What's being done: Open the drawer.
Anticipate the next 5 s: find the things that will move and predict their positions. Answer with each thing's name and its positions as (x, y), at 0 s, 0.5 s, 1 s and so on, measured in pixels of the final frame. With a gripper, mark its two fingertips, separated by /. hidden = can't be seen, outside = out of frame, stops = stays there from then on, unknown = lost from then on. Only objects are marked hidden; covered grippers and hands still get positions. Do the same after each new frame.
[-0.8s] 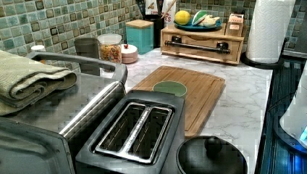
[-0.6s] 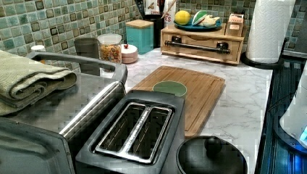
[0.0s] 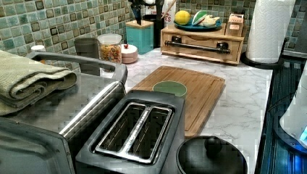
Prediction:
robot gripper: (140, 25)/(158, 22) (156, 35)/(165, 31) (171, 36)/(179, 31) (186, 36)/(194, 31) (185, 38)/(193, 33) (180, 40)/(189, 34) (180, 45)/(189, 39) (184, 54)/(192, 46) (189, 62)/(197, 52) (193, 66)/(200, 56) (189, 71)/(197, 61)

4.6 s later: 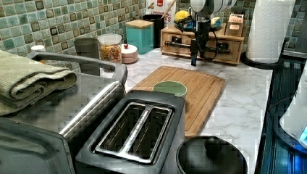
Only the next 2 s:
wooden drawer with black handle: (201, 44) (197, 48) (193, 52) (191, 54) (189, 56)
robot gripper: (193, 66)/(201, 56) (187, 72)/(196, 62) (181, 79)/(191, 68) (177, 82)/(187, 72) (174, 83)/(184, 75)

